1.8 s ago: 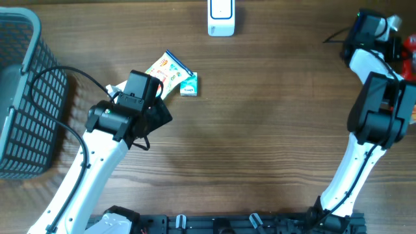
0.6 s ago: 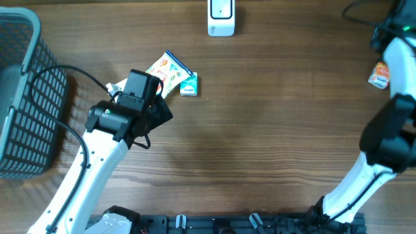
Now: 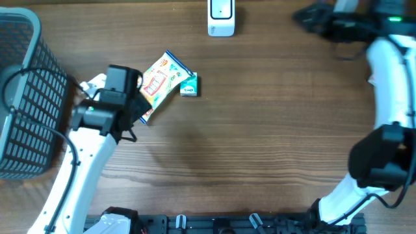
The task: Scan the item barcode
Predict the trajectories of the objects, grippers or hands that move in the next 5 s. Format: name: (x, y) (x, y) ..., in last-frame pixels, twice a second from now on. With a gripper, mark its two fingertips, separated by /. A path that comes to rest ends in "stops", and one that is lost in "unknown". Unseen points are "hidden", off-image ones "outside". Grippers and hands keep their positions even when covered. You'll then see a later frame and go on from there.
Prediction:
yellow snack bag: (161, 83) (161, 83) (161, 83) (162, 80) (166, 75) (167, 73) (167, 73) (167, 77) (167, 87) (162, 99) (157, 103)
teal tissue pack: (188, 84) (188, 84) (188, 84) (188, 84) (188, 84) (188, 84) (188, 84) (190, 89) (195, 100) (198, 108) (199, 110)
robot's left gripper: (106, 124)/(136, 103) (107, 123)/(128, 106) (124, 132)/(150, 114) (132, 119)/(155, 102) (148, 106)/(148, 106) (132, 103)/(157, 90) (140, 102)/(159, 85) (152, 90)/(152, 90) (153, 91)/(153, 91) (140, 98)/(140, 98) (136, 91)/(136, 91)
robot's right gripper: (284, 19)/(300, 26) (187, 60)/(212, 64) (196, 64)/(222, 69) (196, 64)/(222, 69) (197, 64)/(224, 68) (198, 64)/(225, 68) (198, 64)/(225, 69) (196, 60)/(223, 64) (191, 67)/(217, 69) (189, 87)/(209, 67) (174, 112)/(181, 83)

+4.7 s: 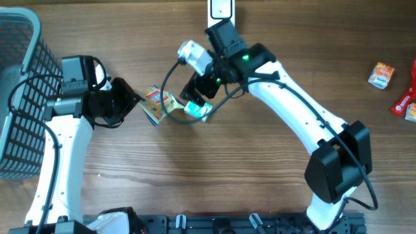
yellow snack bag: (158, 104) (156, 103) (155, 101) (156, 97) (157, 93) (157, 86) (164, 69) (205, 37) (245, 34) (252, 41) (243, 36)
robot's left gripper: (139, 98)/(139, 98) (135, 90)/(135, 90) (137, 86)/(137, 86) (144, 82)/(144, 82) (150, 77)/(150, 77) (149, 76)/(149, 76) (134, 89)/(146, 61) (109, 109)/(127, 81) (101, 118)/(121, 90) stops
robot's right gripper: (181, 98)/(195, 72) (171, 116)/(175, 87) (164, 119)/(168, 91) (152, 121)/(156, 90) (153, 105)/(160, 86) (159, 91)/(160, 90) (175, 75)/(175, 74) (210, 42)/(211, 42) (256, 33)/(256, 34) (261, 43)/(260, 44) (258, 36)/(258, 36)

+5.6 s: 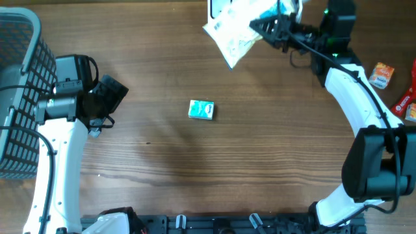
yellow snack bag: (243, 27) (272, 34) (234, 45) (218, 4) (233, 6) (228, 2) (309, 26) (391, 50) (408, 65) (401, 67) (396, 66)
robot's right gripper: (251, 26)/(251, 26) (272, 42)/(273, 42) (235, 50)/(236, 49) (222, 8)/(222, 7) (234, 9)/(235, 8) (232, 4)/(233, 3) (322, 2)/(323, 2) (409, 60)/(410, 60) (405, 61)/outside (358, 42)/(396, 42) (223, 69)/(249, 54)

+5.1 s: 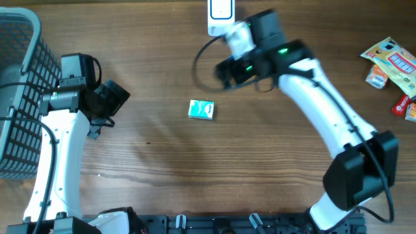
teal tissue pack: (201, 110) hidden hidden hidden hidden hidden (194, 111) (205, 121) (212, 119) (211, 119) (206, 120)
robot's right gripper: (211, 79)/(235, 61) (184, 126)/(191, 106) (194, 128)/(200, 110) (197, 120)/(202, 107) (205, 104)/(205, 104) (194, 105)/(195, 105) (199, 114)/(199, 114) (222, 112)/(228, 114) (219, 109)/(233, 107) (211, 117)/(225, 114) (213, 121)/(213, 121)

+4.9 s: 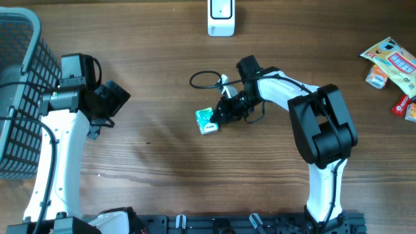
teal tissue pack: (207, 121) (202, 112) (226, 69) (231, 52) (228, 71) (226, 91) (226, 92) (226, 92) (226, 92) (226, 92) (221, 88)
robot's right gripper: (212, 121)/(214, 121) (209, 109)/(209, 109) (241, 64)/(241, 64) (247, 42)/(247, 42) (249, 39)/(247, 45) (250, 37)/(245, 46) (248, 27)/(249, 50) (261, 60)/(285, 64) (225, 83)/(243, 71) (224, 91)/(235, 85) (226, 95)/(227, 95)

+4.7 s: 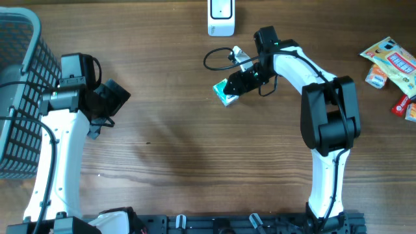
teal tissue pack: (226, 92) (219, 86) (221, 71) (239, 43) (242, 29) (237, 29) (236, 30) (236, 30) (236, 30) (236, 26) (237, 13)
robot's right gripper: (225, 92)/(234, 88) (223, 96)/(224, 96) (234, 66)/(234, 66) (243, 44)/(243, 45) (246, 32)/(246, 32) (240, 33)/(240, 34) (240, 33)/(240, 34) (240, 33)/(240, 34) (240, 33)/(240, 34) (240, 33)/(240, 34) (240, 17)/(240, 18)

